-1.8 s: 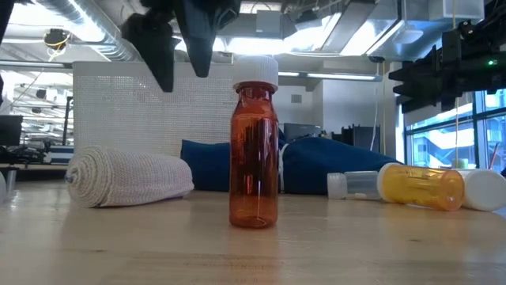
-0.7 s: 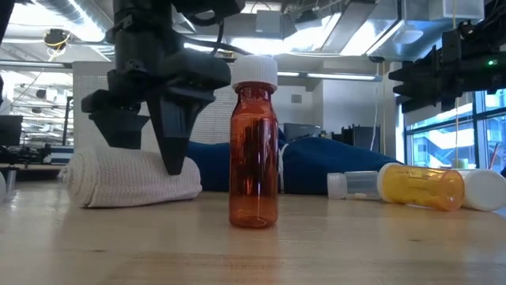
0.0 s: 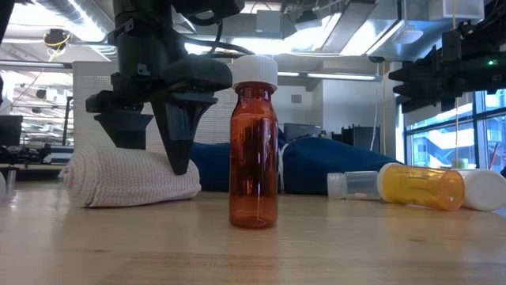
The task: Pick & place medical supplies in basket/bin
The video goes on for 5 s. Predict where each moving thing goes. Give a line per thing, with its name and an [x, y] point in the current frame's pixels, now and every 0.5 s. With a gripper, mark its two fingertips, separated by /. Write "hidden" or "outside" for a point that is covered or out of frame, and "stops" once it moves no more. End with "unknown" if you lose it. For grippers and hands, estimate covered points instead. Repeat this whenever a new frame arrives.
white rolled bandage: [130, 177] [127, 176] [138, 143] [188, 13] hidden hidden hidden hidden hidden hidden hidden
robot's left gripper: [143, 176]/[181, 176] [134, 177]/[170, 177] [120, 198]/[136, 201] [222, 13]/outside [193, 21]/[197, 18] [169, 99]/[168, 101] [148, 137]/[144, 138] [153, 143]/[148, 146] [150, 143]/[144, 146] stops

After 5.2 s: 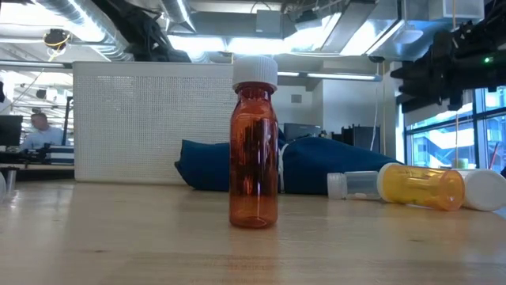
robot's left gripper: [147, 140]/[143, 146] [167, 97]/[175, 96] [169, 61]/[179, 53] [169, 60]/[179, 52] [161, 67]/[171, 60] [160, 68]/[170, 60] [160, 68]/[171, 60] [169, 62]/[179, 51] [205, 20]/outside outside outside
robot's right gripper: [390, 75]/[398, 89] [398, 45]/[402, 66] [385, 11]/[390, 30] [338, 55]/[343, 60] [324, 136]/[317, 130] [325, 177]/[314, 168] [330, 184]/[324, 179] [316, 150]/[315, 149] [293, 57]/[296, 58] outside outside

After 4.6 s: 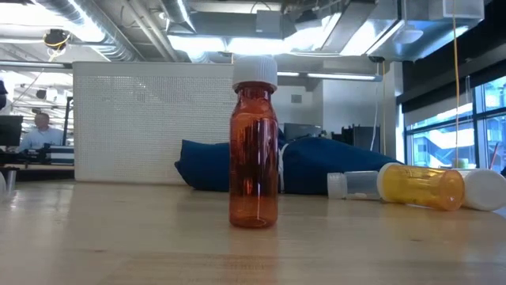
robot's left gripper: outside outside outside outside outside outside outside [174, 77]/[177, 74] [147, 115]/[147, 114] [150, 113]/[150, 111] [134, 137]/[133, 136]
robot's right gripper: outside outside outside outside outside outside outside outside [303, 12]/[318, 28] stops

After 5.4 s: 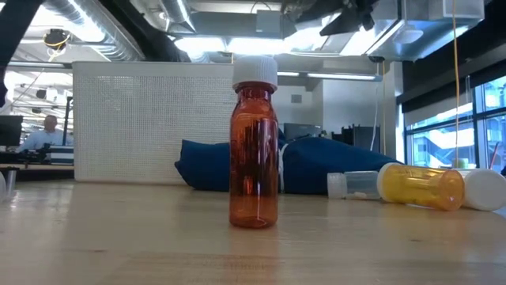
robot's left gripper: [127, 154]/[125, 153] [125, 156]/[125, 156] [124, 156]/[125, 156] [125, 155]/[125, 156] [128, 137]/[131, 136] [174, 85]/[183, 80] [191, 30]/[197, 16] [196, 13]/outside [197, 9]/outside stops
robot's right gripper: [305, 20]/[320, 36] [309, 27]/[323, 41] [314, 37]/[328, 49] [317, 36]/[327, 54] [332, 52]/[349, 66] [357, 84]/[368, 88] [380, 133]/[394, 125] [388, 159]/[397, 153] [399, 181]/[404, 174] [404, 189]/[405, 185] [392, 167]/[392, 167]

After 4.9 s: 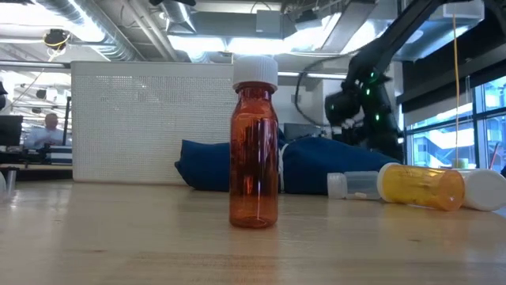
small white tube: hidden [356, 78] hidden hidden hidden hidden hidden [232, 10] hidden hidden hidden
robot's left gripper: [197, 8]/outside outside outside outside outside outside outside [236, 27]/[237, 24] [152, 75]/[153, 75] [131, 111]/[132, 111] [135, 122]/[136, 121]
robot's right gripper: [399, 177]/[399, 177] [342, 67]/[343, 70] outside outside outside outside outside outside outside/[310, 9] outside/[313, 19] [310, 2]/[314, 23]

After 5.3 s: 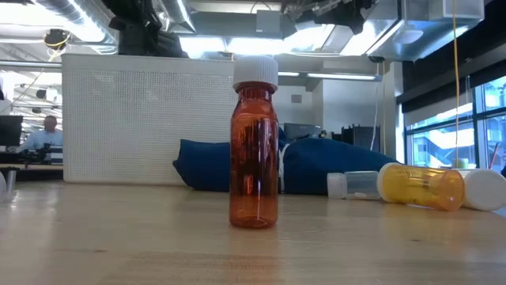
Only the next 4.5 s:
robot's left gripper: [130, 125]/[130, 124] [123, 134]/[123, 134] [112, 153]/[111, 152] [116, 159]/[115, 157] [116, 132]/[115, 130] [182, 79]/[187, 74] [199, 58]/[203, 52] [202, 56]/[205, 49] stops
robot's right gripper: [311, 2]/[314, 23] [311, 4]/[314, 24] [318, 31]/[326, 45] [322, 38]/[331, 51] [333, 66]/[346, 72] [359, 125]/[374, 124] [378, 166]/[393, 162] [387, 185]/[400, 180] [394, 184]/[400, 182] [395, 184]/[395, 183]

